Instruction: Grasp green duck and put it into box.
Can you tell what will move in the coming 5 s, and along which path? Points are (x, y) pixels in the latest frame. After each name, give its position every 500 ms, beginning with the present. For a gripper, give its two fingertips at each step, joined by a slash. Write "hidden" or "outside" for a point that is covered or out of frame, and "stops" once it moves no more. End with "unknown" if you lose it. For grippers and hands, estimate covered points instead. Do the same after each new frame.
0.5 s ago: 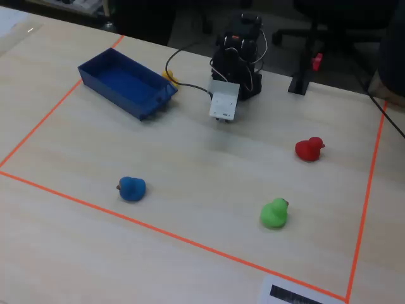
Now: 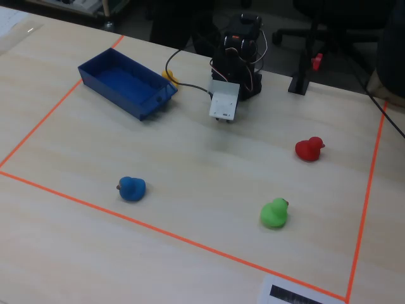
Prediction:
gripper: (220, 122)/(224, 122) (220, 122)/(225, 123) (220, 121)/(222, 122) (220, 121)/(222, 122) (216, 128)/(218, 128) (229, 120)/(231, 120) (247, 145)/(266, 143) (267, 190)/(285, 187) (265, 207)/(284, 204) (266, 211)/(286, 208) (271, 216)/(291, 213)

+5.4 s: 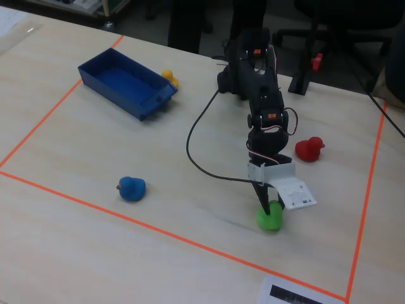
green duck: (270, 217) (235, 176) (179, 127) (124, 82) (121, 74) (119, 70) (123, 82) stops
gripper: (271, 217)/(276, 216) (257, 201)/(262, 201) (179, 127)/(184, 129) (118, 61)/(120, 64) (118, 61)/(118, 64) (117, 66)/(118, 68) (115, 65)/(119, 77) (120, 71)/(120, 71) (205, 105)/(205, 105) (217, 120)/(217, 120) (217, 121)/(217, 121)

